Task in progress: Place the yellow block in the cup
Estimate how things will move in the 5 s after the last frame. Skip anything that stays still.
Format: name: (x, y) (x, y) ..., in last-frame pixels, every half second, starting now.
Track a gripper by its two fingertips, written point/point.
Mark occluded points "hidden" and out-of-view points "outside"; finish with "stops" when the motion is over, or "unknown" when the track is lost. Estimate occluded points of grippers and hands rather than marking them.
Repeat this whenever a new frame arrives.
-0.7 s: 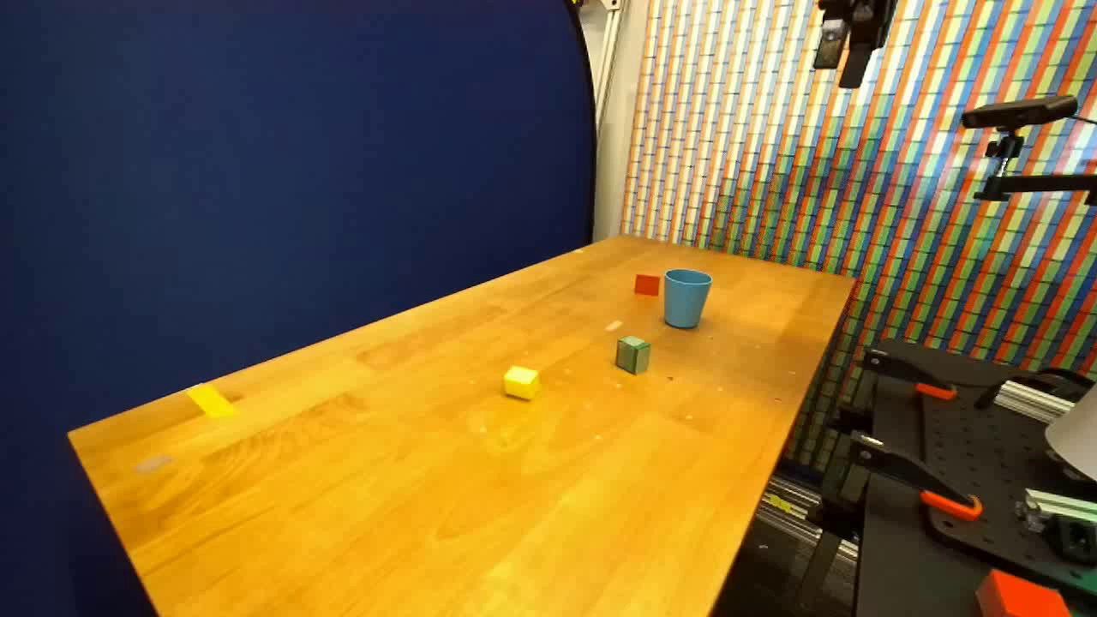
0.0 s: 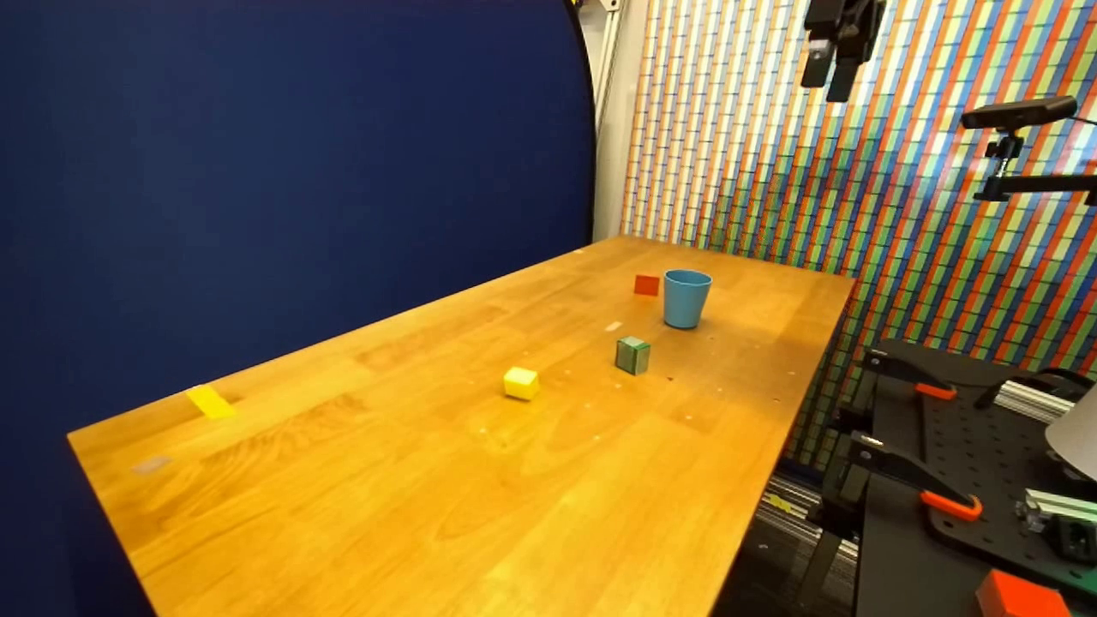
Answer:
yellow block: (521, 382) (521, 382) (521, 382) (521, 382) (521, 382) (521, 382) (523, 384) (537, 342) (580, 266) (649, 226) (684, 245)
gripper: (835, 100)/(813, 88) (747, 230)/(734, 244) (655, 328)/(645, 354) (568, 384)/(553, 413) (530, 386)/(515, 418) (522, 385)/(506, 421) (518, 386)/(508, 407) (534, 365)/(526, 379) (573, 244)/(562, 254) (648, 227)/(636, 236) (684, 247)/(671, 256)

